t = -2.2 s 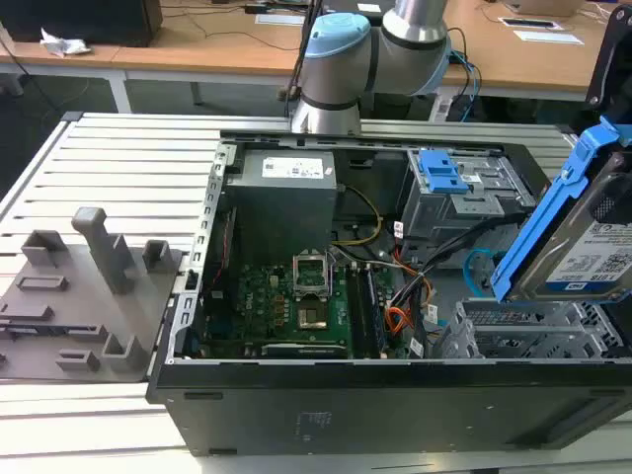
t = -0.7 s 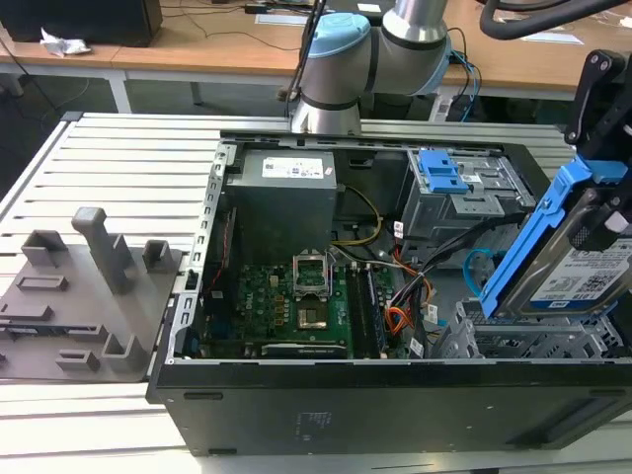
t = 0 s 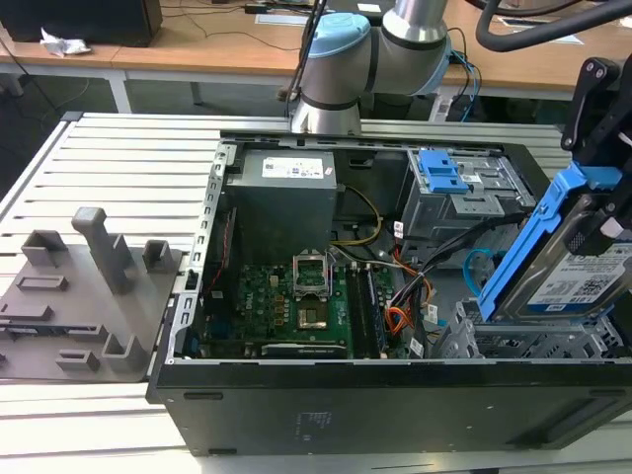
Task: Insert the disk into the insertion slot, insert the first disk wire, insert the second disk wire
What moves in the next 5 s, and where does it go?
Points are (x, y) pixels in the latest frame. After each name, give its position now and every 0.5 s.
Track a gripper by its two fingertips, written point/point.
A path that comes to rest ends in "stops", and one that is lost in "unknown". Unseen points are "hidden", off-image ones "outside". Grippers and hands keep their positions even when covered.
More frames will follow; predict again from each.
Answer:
hard disk in blue caddy: (588, 247) (584, 251) (581, 254) (579, 258) (576, 261) (574, 263) (573, 266) (571, 268) (577, 260) (580, 254) (577, 252)
gripper: (564, 218)/(583, 244) (561, 222)/(580, 248) (559, 225)/(577, 252) (555, 230)/(573, 256) (552, 234)/(570, 260) (550, 237)/(567, 264) (548, 240)/(565, 267) (545, 244)/(562, 270) (545, 244)/(561, 271) (557, 228)/(574, 255) (551, 225)/(568, 251)

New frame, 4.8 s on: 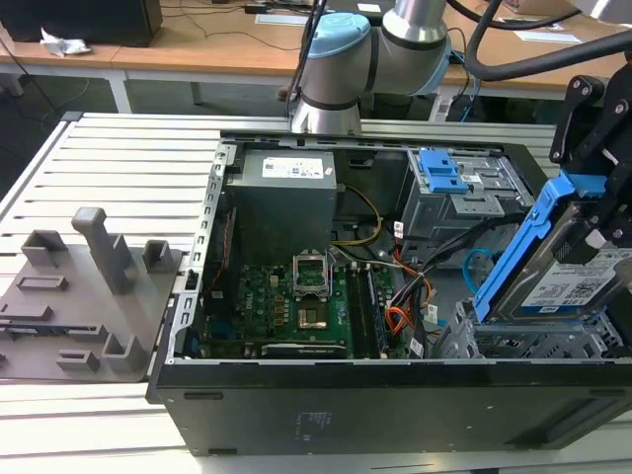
hard disk in blue caddy: (580, 252) (573, 251) (570, 253) (568, 256) (564, 261) (560, 267) (557, 272) (553, 277) (544, 289) (525, 315) (513, 331)
gripper: (554, 227)/(571, 253) (545, 225)/(562, 251) (543, 229)/(558, 255) (541, 232)/(556, 257) (538, 237)/(553, 262) (532, 244)/(547, 269) (529, 249)/(543, 274) (525, 255)/(539, 280) (525, 255)/(538, 280) (525, 255)/(539, 280) (522, 249)/(543, 286)

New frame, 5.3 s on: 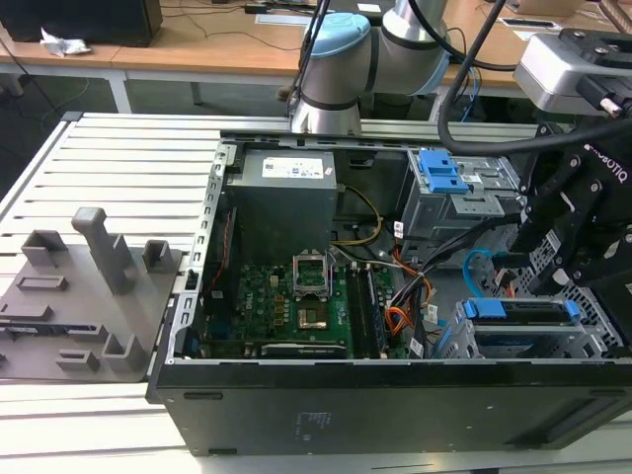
gripper: (522, 249)/(543, 286) (525, 256)/(538, 280) (531, 267)/(532, 268) (530, 269)/(531, 269) (525, 276)/(526, 276) (531, 279)/(532, 280) stops

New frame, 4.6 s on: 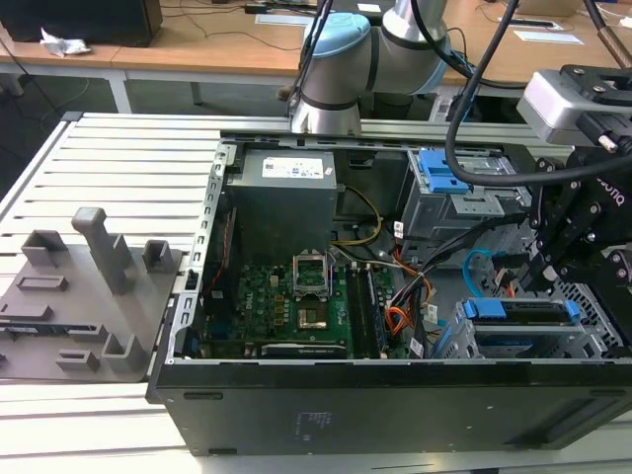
gripper: (534, 281)/(534, 282) (532, 283)/(533, 283) (530, 285)/(531, 286) (529, 288)/(529, 288) (527, 290)/(527, 290) (525, 287)/(529, 294) (527, 281)/(536, 300) (538, 279)/(548, 297) (534, 272)/(544, 289) (528, 261)/(538, 278) (523, 252)/(532, 268)

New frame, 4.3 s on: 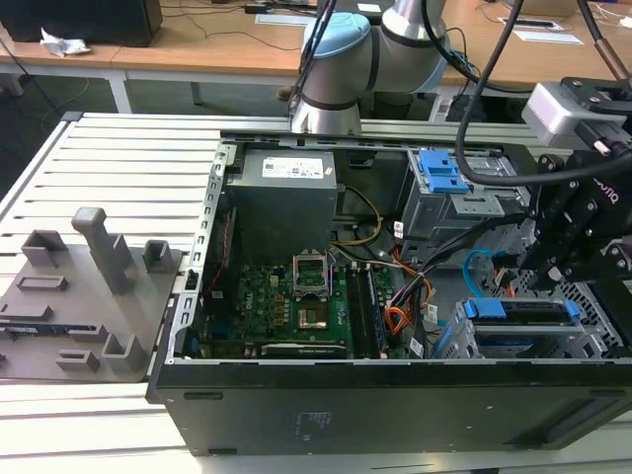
gripper: (531, 266)/(541, 283) (525, 255)/(534, 271) (520, 246)/(529, 262) (516, 242)/(524, 257) (514, 246)/(521, 261) (513, 249)/(520, 264) (512, 250)/(520, 265) (515, 255)/(517, 260) (519, 255)/(521, 260) (525, 262)/(527, 267) (531, 273)/(533, 277)

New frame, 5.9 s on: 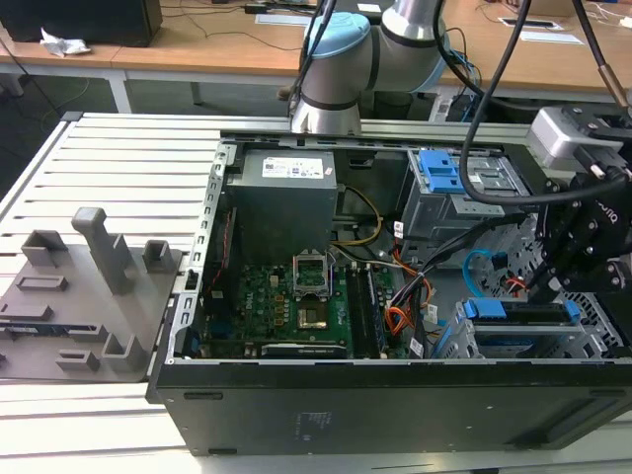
gripper: (539, 287)/(541, 292) (541, 289)/(544, 294) (542, 290)/(544, 295) (543, 295)/(546, 301) (545, 296)/(547, 301) (545, 296)/(547, 301) (542, 291)/(550, 307) (551, 280)/(560, 296) (561, 267)/(571, 283) (564, 271)/(568, 278) (567, 274)/(567, 274)

